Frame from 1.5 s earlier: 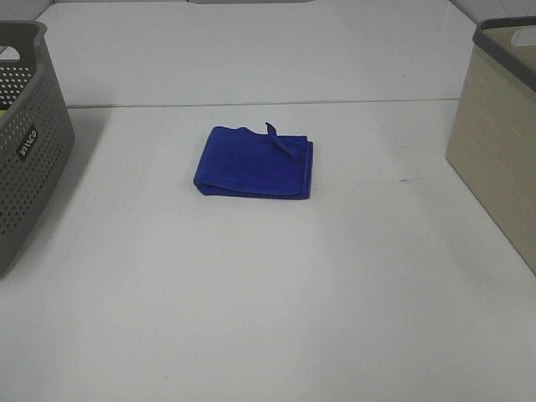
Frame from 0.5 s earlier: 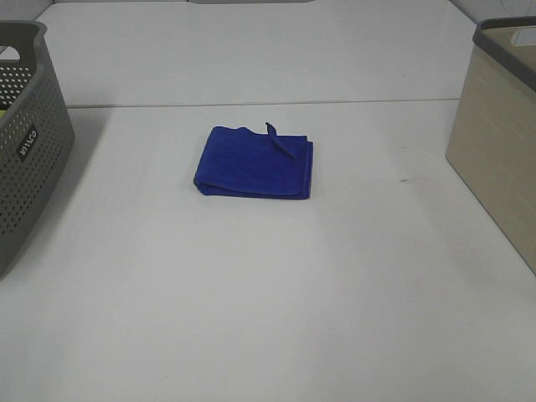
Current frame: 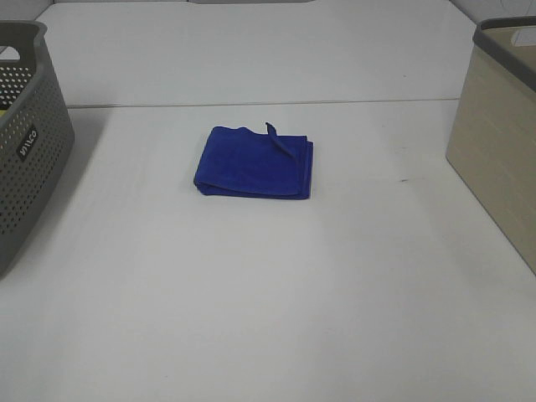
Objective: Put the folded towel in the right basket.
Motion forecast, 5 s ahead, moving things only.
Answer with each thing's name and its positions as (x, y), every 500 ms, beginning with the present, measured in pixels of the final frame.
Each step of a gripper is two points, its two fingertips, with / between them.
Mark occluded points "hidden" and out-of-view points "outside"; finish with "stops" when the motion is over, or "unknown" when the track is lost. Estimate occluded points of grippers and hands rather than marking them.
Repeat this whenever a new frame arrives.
folded blue towel: (255, 163) (255, 163) (255, 163) (255, 163) (255, 163) (255, 163) (255, 163) (255, 163) (255, 163) (255, 163) (208, 167)
black robot gripper: outside outside outside outside outside outside (327, 49)/(395, 72) (304, 103)/(363, 122) (285, 142)/(336, 160) (265, 147)/(315, 166) (233, 169)/(255, 176)

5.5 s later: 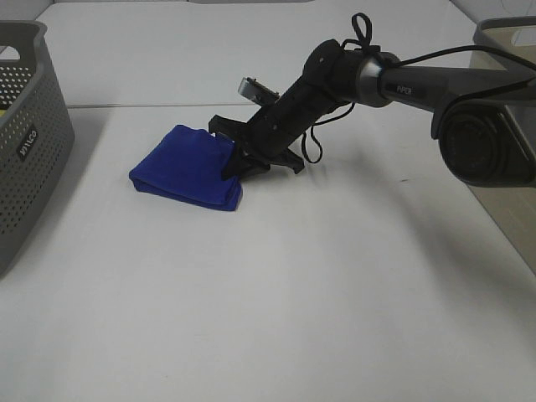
folded blue towel: (190, 168) (278, 123) (410, 21) (515, 32) hidden hidden hidden hidden hidden hidden hidden
black robot gripper: (224, 178)/(234, 179) (272, 88)/(280, 87) outside outside outside outside outside outside outside outside outside

